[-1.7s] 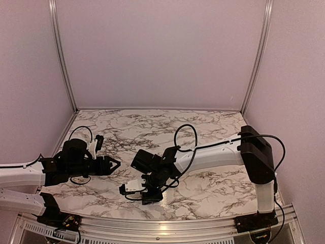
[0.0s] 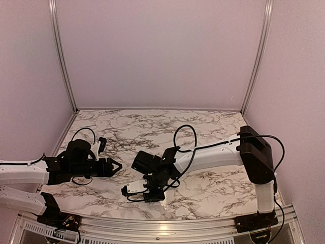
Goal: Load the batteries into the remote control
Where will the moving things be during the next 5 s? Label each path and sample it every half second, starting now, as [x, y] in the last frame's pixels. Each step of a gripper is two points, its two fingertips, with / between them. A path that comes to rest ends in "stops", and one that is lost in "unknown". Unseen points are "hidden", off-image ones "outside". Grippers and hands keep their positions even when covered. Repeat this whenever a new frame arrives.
robot's left gripper: [113, 167]/[121, 166] [114, 168]/[122, 167] [114, 167]/[123, 166] [115, 164]/[124, 164] [115, 163]/[124, 163] [116, 163]/[125, 162] [116, 163]/[125, 163] [116, 163]/[125, 162] stops
robot's right gripper: [147, 201]/[146, 196] [145, 181]/[145, 176] [147, 180]/[148, 176] [148, 179]/[148, 174] [149, 179]/[149, 175] [149, 180]/[149, 175] [150, 180]/[150, 176] [151, 182]/[151, 178] [151, 182]/[151, 178] [152, 184]/[152, 179] [153, 188]/[153, 179]

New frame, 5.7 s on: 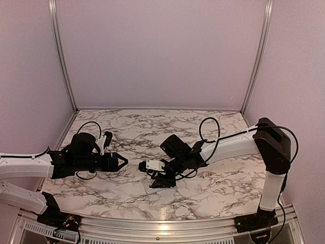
robot's right gripper: [153, 187]/[153, 179] [152, 186]/[153, 177] [152, 186]/[153, 180] [152, 185]/[152, 179] [152, 181]/[154, 174] [150, 180]/[155, 173] [154, 185]/[158, 179] [154, 185]/[158, 180] [154, 185]/[157, 181] [153, 184]/[156, 181] [150, 178]/[150, 174]

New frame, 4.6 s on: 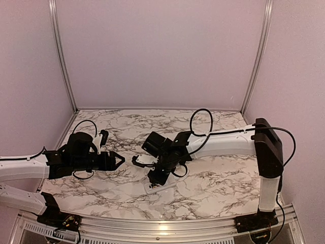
white battery cover: [155, 182] [153, 178] [154, 183] [154, 182] [153, 178] [155, 170] [156, 164] [157, 164] [157, 164] [156, 169] [154, 175]
robot's left gripper: [113, 160]/[124, 159] [113, 160]/[124, 159] [112, 160]/[124, 159] [112, 160]/[124, 160] [111, 164]/[122, 164] [130, 188]/[135, 191] [149, 201]/[151, 204] [147, 192]/[148, 194] [140, 183]/[142, 184] [125, 164]/[128, 165] [117, 166]/[130, 168]
robot's right gripper: [152, 182]/[154, 178] [150, 180]/[150, 176] [151, 185]/[150, 181] [153, 186]/[151, 182] [151, 183]/[150, 179] [156, 168]/[155, 164] [156, 167]/[156, 163] [157, 167]/[156, 163] [156, 167]/[156, 163] [150, 170]/[151, 166] [151, 179]/[152, 175]

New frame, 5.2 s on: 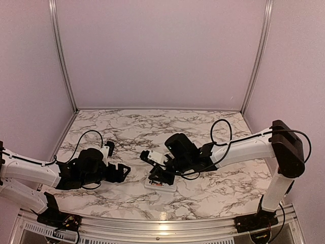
white battery cover: [153, 177] [154, 180] [155, 180] [155, 181] [156, 181] [156, 181] [156, 183] [157, 185] [155, 192] [155, 195] hidden
robot's left gripper: [115, 167]/[130, 169] [114, 165]/[131, 168] [114, 165]/[131, 167] [114, 165]/[131, 167] [114, 164]/[131, 167] [114, 165]/[131, 168] [113, 165]/[130, 167] [113, 165]/[130, 167] [113, 164]/[130, 168] [111, 160]/[128, 163] [106, 155]/[123, 157]
robot's right gripper: [150, 178]/[151, 174] [151, 181]/[152, 177] [152, 181]/[153, 177] [153, 180]/[154, 177] [153, 182]/[154, 178] [154, 182]/[154, 178] [154, 182]/[154, 178] [155, 186]/[156, 179] [156, 186]/[157, 178] [146, 190]/[147, 181] [151, 198]/[151, 191]

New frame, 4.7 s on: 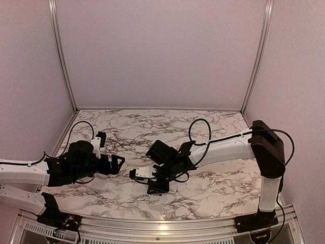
white battery cover: [155, 195] hidden hidden hidden [158, 172] [158, 176] [158, 179] [157, 180] stops
robot's right gripper: [148, 193]/[149, 186] [151, 200]/[152, 193] [149, 197]/[149, 192] [152, 167]/[155, 163] [155, 169]/[159, 166] [154, 172]/[158, 169] [154, 176]/[157, 173] [154, 178]/[157, 175] stops

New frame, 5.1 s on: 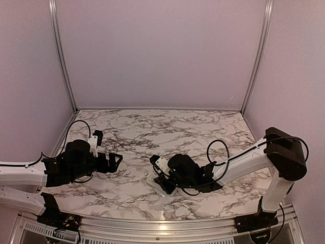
robot's left gripper: [105, 155]/[122, 157] [105, 155]/[122, 157] [124, 155]/[136, 159] [143, 168]/[147, 170] [149, 171]/[152, 173] [150, 173]/[153, 174] [151, 173]/[154, 175] [151, 175]/[153, 176] [152, 177]/[154, 178] stops
robot's right gripper: [155, 180]/[159, 176] [155, 181]/[159, 176] [157, 159]/[172, 146] [164, 181]/[171, 172] [166, 185]/[173, 177] [167, 186]/[173, 179] [167, 186]/[174, 179] [167, 186]/[174, 179] [168, 187]/[174, 179] [167, 187]/[174, 180] [168, 191]/[174, 184]

